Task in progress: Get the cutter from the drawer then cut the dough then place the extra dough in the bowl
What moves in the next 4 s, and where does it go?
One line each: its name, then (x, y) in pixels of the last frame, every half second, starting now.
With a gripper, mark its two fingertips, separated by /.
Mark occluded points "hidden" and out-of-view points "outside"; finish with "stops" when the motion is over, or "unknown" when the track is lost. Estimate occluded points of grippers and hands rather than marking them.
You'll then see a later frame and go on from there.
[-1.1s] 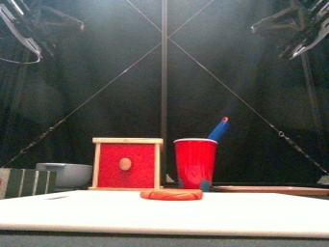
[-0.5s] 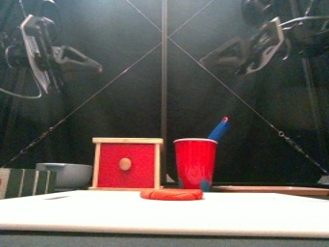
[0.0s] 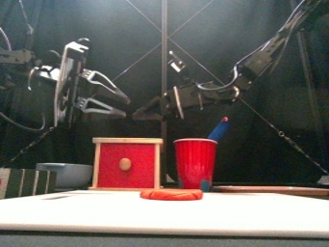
robot's left gripper: (116, 122)/(124, 99) (116, 146)/(129, 124) (113, 155)/(130, 131) (113, 163)/(130, 141) (111, 170)/(129, 148) (111, 171)/(129, 150) (114, 172)/(128, 156) (110, 177)/(126, 161) (106, 178)/(123, 160)
robot's right gripper: (135, 120)/(135, 120) (125, 139)/(125, 139) (122, 141)/(122, 141) (120, 140)/(120, 140) stops

